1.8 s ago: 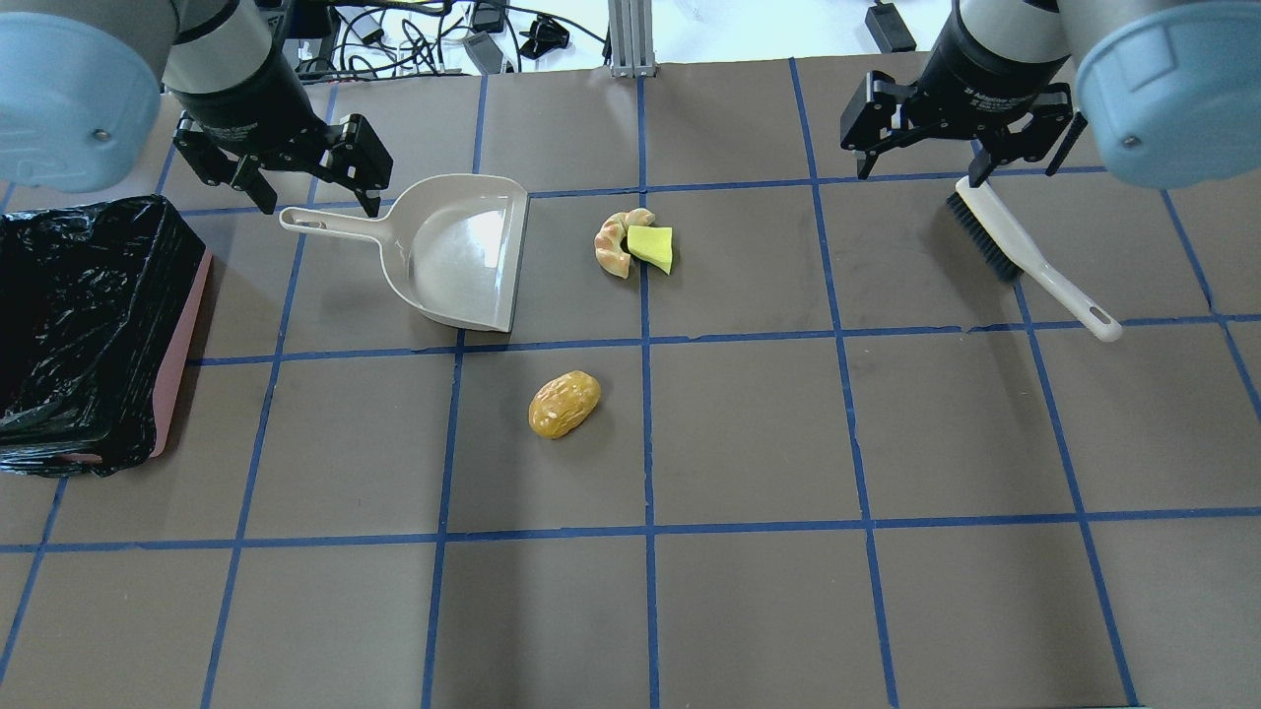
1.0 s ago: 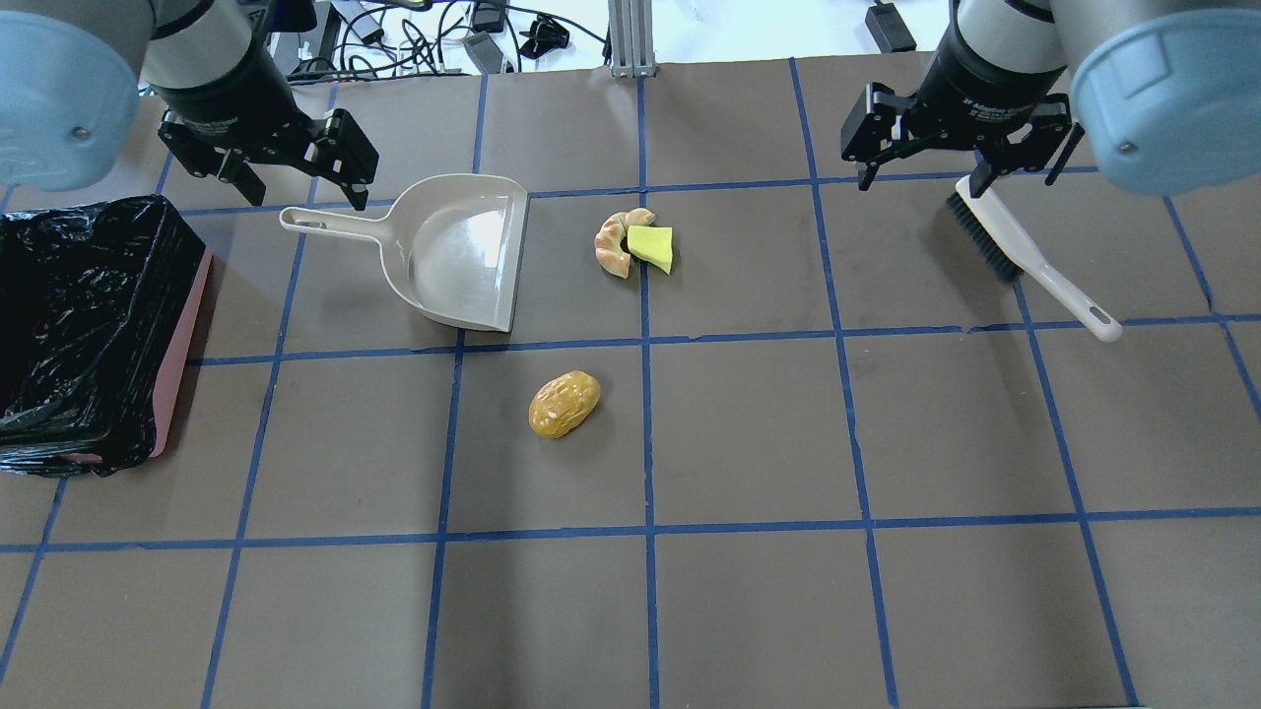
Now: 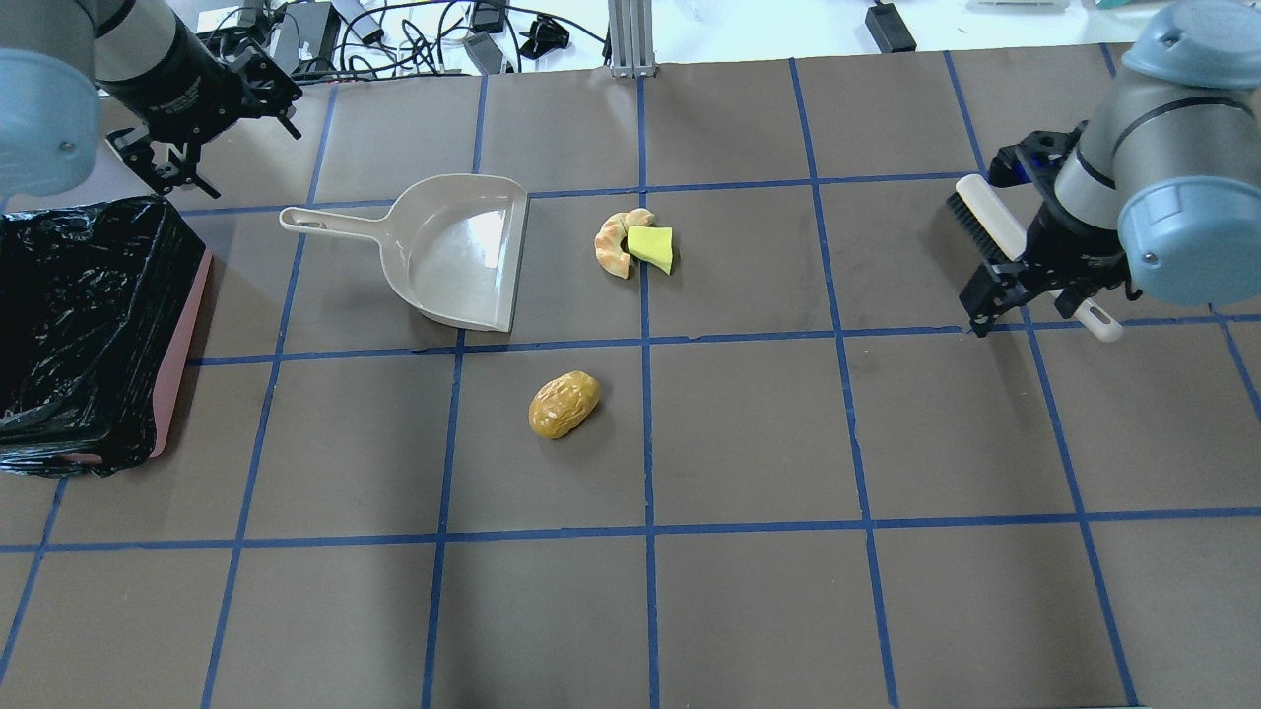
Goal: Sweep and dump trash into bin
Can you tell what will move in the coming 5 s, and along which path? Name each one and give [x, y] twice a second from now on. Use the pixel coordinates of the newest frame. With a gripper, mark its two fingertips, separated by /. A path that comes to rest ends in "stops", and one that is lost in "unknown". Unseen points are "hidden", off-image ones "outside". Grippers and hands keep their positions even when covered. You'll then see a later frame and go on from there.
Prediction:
beige dustpan: [437, 248] [437, 248] [437, 248] [437, 248] [438, 240] [443, 223] [456, 223] [466, 224] [475, 227] [483, 230] [484, 230]
robot's left gripper: [226, 195]/[293, 136] [293, 239]/[318, 172] [319, 235]/[334, 174] [332, 239]/[345, 181] [338, 246]/[351, 193] [341, 212]/[346, 190] [352, 203]/[357, 181] [361, 225]/[367, 204] [383, 237]/[385, 216] stops
robot's right gripper: [1000, 332]/[1078, 313] [1072, 372]/[1140, 343] [1070, 386]/[1134, 357] [1070, 387]/[1133, 359] [1075, 370]/[1136, 343] [1075, 363]/[1134, 337] [1072, 358]/[1128, 333] [1067, 347]/[1119, 324] [1055, 329]/[1105, 307] [1058, 326]/[1100, 307] [1069, 322]/[1087, 314]

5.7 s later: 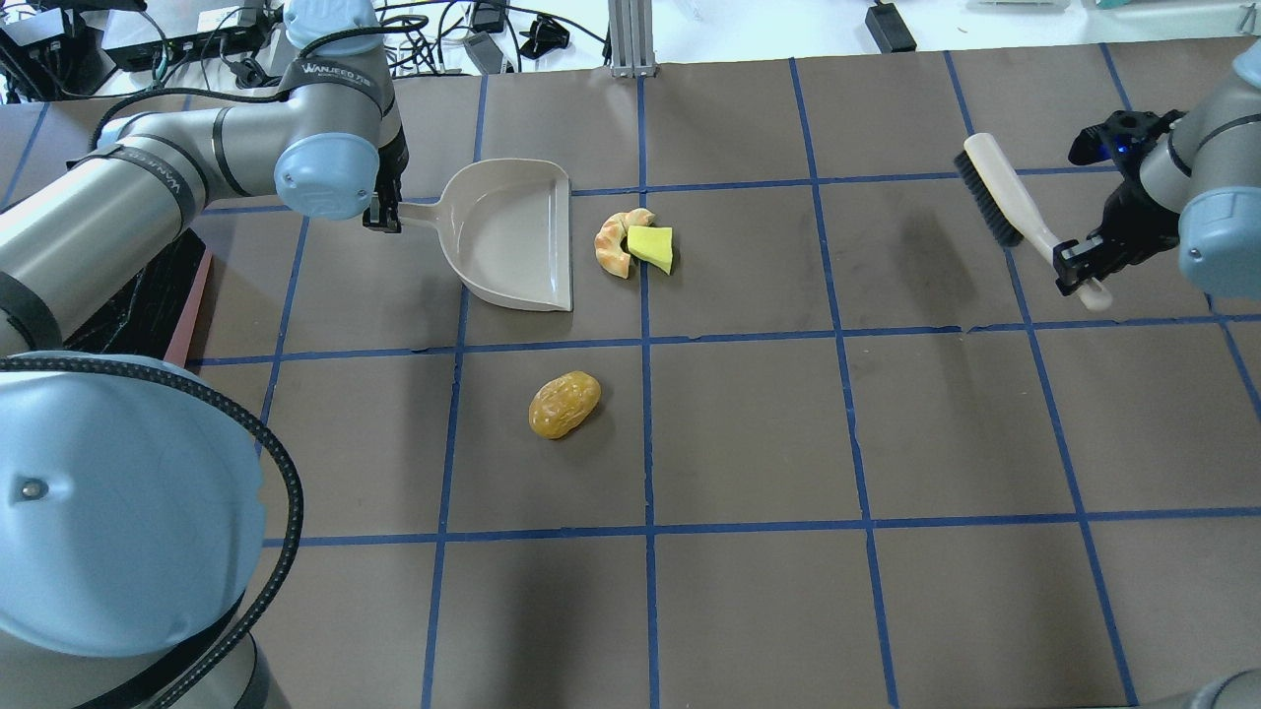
beige dustpan: [487, 230] [488, 230] [489, 230] [489, 230] [486, 235] [461, 288] [436, 340] [428, 374] [438, 386] stops
white hand brush with black bristles: [1025, 215] [881, 234] [734, 252] [552, 249] [567, 249] [604, 300] [641, 351] [647, 383] [594, 406] [556, 396] [528, 368]
croissant: [619, 240] [619, 240] [612, 239] [495, 214] [487, 217] [469, 263] [451, 309] [444, 339] [452, 354] stops
yellow sponge piece: [652, 246] [652, 246] [645, 245] [513, 227] [506, 235] [485, 283] [464, 332] [457, 363] stops
robot's left gripper: [391, 231]/[393, 210] [392, 231]/[394, 210] [393, 232]/[395, 211] [393, 232]/[395, 211] [390, 229]/[392, 208] [343, 236]/[353, 216] [322, 302]/[332, 280] [323, 358]/[333, 336] [330, 378]/[337, 355] stops
robot's right gripper: [1060, 286]/[1081, 281] [864, 299]/[886, 298] [676, 333]/[696, 334] [534, 318]/[555, 318] [605, 318]/[627, 317] [667, 372]/[691, 375] [660, 428]/[682, 437] [607, 458]/[627, 471] [557, 473]/[577, 487] [531, 458]/[550, 468] [495, 412]/[517, 419]

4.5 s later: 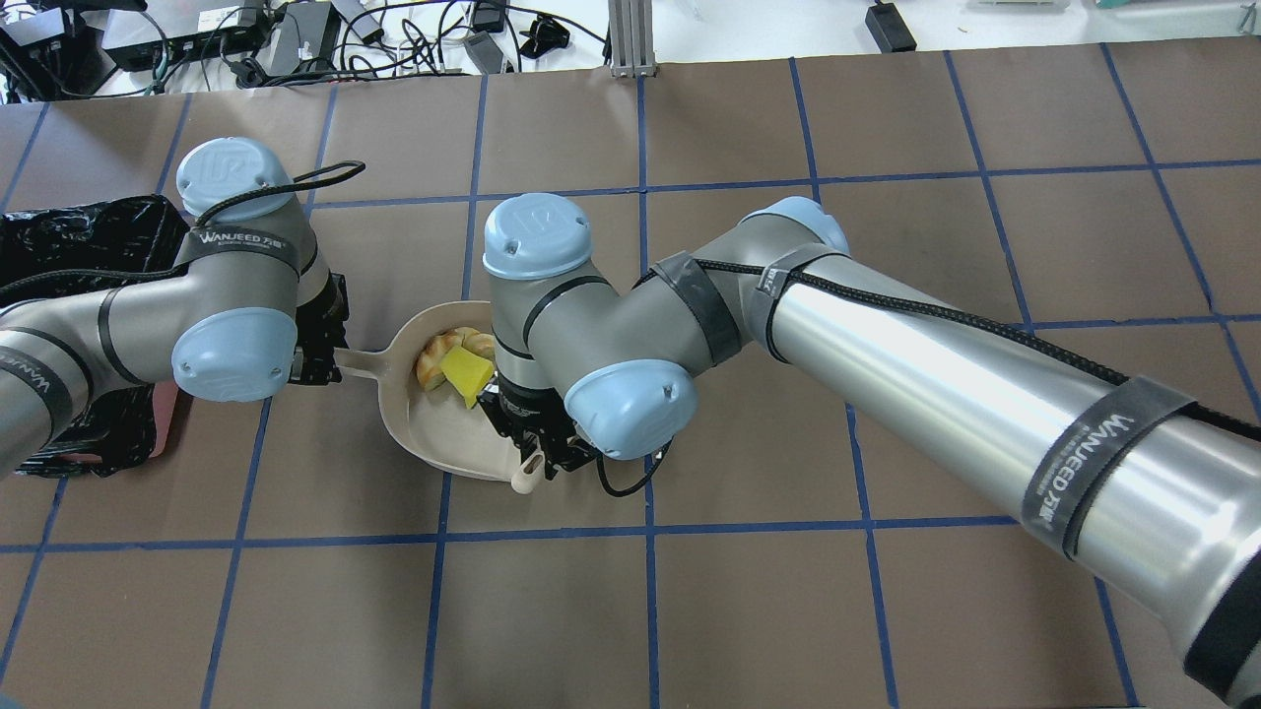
beige dustpan: [439, 386] [439, 384] [443, 381] [446, 373] [450, 363] [454, 353] [434, 282] [318, 210] [151, 180] [89, 194] [28, 208]
white hand brush with black bristles: [558, 398] [529, 370] [517, 348] [545, 326] [586, 304] [626, 282] [804, 221] [962, 231] [1032, 249] stops
croissant: [453, 353] [450, 353] [449, 349] [455, 341] [462, 332] [469, 322] [450, 252] [339, 176] [181, 138] [117, 150] [53, 161]
yellow sponge piece: [467, 374] [463, 369] [461, 364] [463, 358] [467, 352] [470, 346] [450, 280] [334, 209] [163, 183] [95, 196] [27, 209]
golden potato: hidden hidden [477, 382] [476, 383] [475, 383] [473, 384] [451, 322] [326, 255] [139, 233] [79, 246] [20, 259]
robot's left gripper: [333, 379]/[340, 356] [333, 376]/[340, 353] [335, 375]/[342, 352] [343, 374]/[349, 351] [350, 373]/[356, 349] [354, 361]/[360, 338] [333, 287]/[338, 263] [204, 204]/[212, 178] [7, 160]/[20, 133] outside outside
robot's right gripper: [532, 461]/[551, 471] [497, 415]/[519, 421] [488, 400]/[510, 406] [469, 438]/[491, 447] [464, 450]/[487, 457] [559, 382]/[583, 388] [781, 292]/[805, 296] [988, 297]/[1012, 297] [1052, 323]/[1075, 322] stops

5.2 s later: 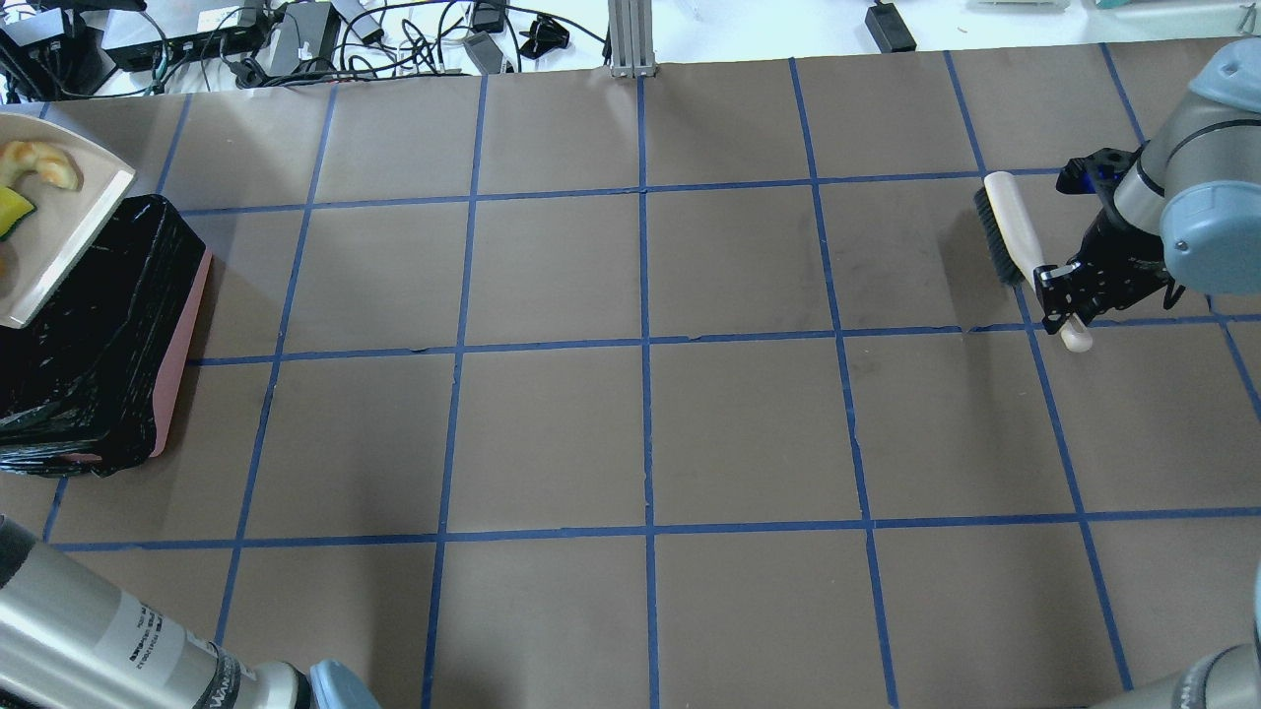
beige dustpan: [8, 213] [14, 214] [19, 216] [23, 211] [21, 185] [19, 168] [18, 168] [16, 172] [17, 167] [28, 151] [102, 175]
yellow sponge piece: [4, 213] [24, 272] [43, 331] [59, 378] stops
robot's right gripper: [1049, 327]/[1071, 326] [1050, 331]/[1088, 328] [1078, 277]/[1164, 269] [1134, 142]/[1247, 135] [894, 109]/[1013, 103] [772, 172]/[882, 163] [766, 161]/[874, 148] [764, 150]/[872, 136] [766, 141]/[877, 127] stops

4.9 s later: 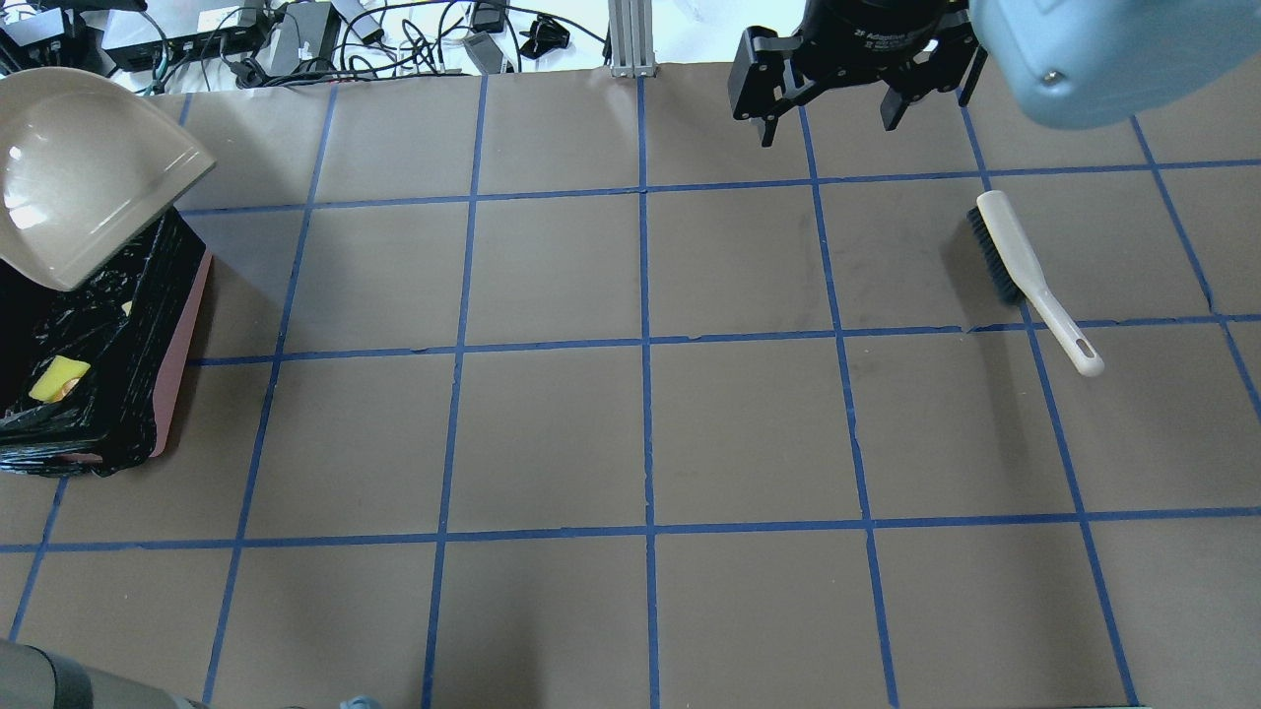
beige dustpan: [75, 173] [195, 182] [284, 184] [370, 185] [410, 205] [431, 219] [439, 228] [445, 236] stops
robot's left gripper: outside [56, 114]/[71, 89] [197, 153]/[203, 128] [299, 192]/[302, 169] [326, 214]/[329, 192] [334, 231]/[336, 210] [340, 234]/[342, 213] stops
robot's right gripper: [768, 136]/[880, 122] [770, 141]/[881, 127] [772, 139]/[885, 125] [777, 131]/[891, 118] [779, 132]/[892, 119] [777, 134]/[891, 121] [778, 135]/[892, 121] [780, 133]/[894, 119] [780, 133]/[894, 119] [791, 128]/[905, 116] [808, 121]/[924, 111]

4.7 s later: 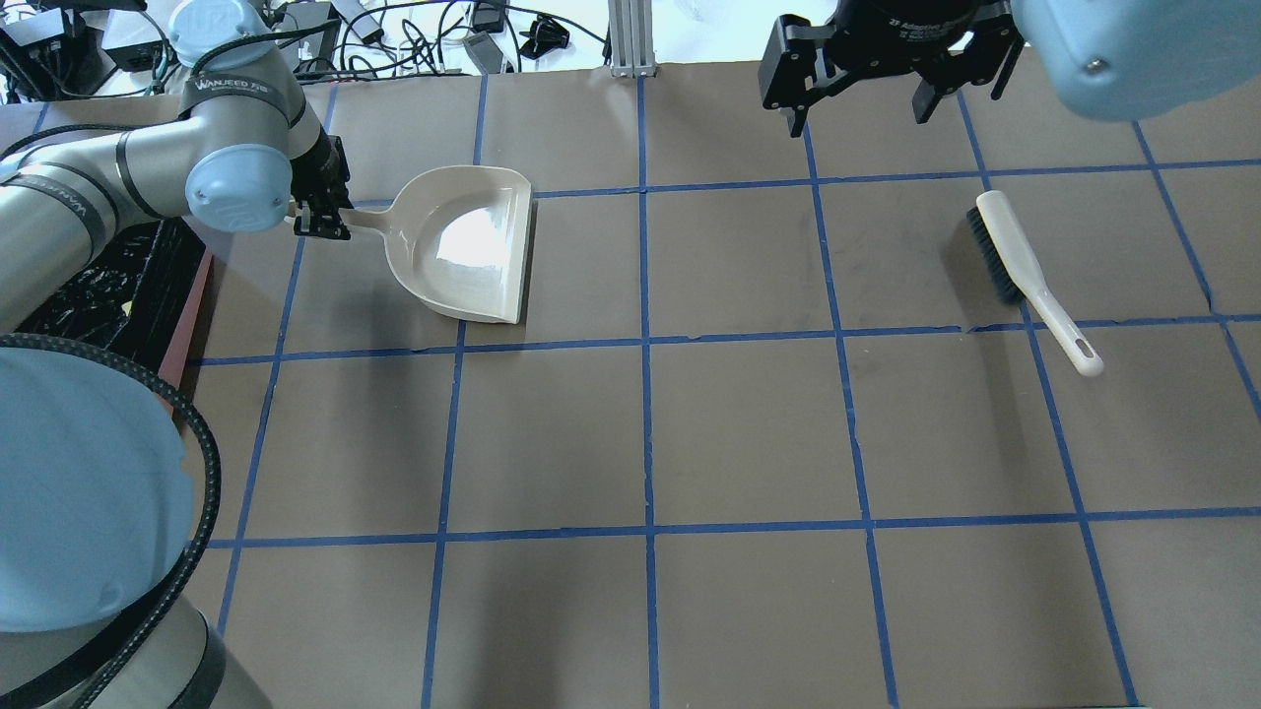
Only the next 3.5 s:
robot's left gripper: [342, 238]/[346, 217] [342, 238]/[347, 216] [340, 237]/[346, 209] [300, 180]/[329, 154] [277, 116]/[314, 98] [261, 135]/[326, 121] [241, 177]/[336, 165] [268, 227]/[365, 220]
robot's right gripper: [797, 126]/[912, 114] [840, 114]/[956, 108] [892, 125]/[1006, 128] [892, 130]/[1004, 134] [890, 135]/[1002, 141] [891, 133]/[1004, 140] [873, 144]/[985, 156] [871, 146]/[983, 157]

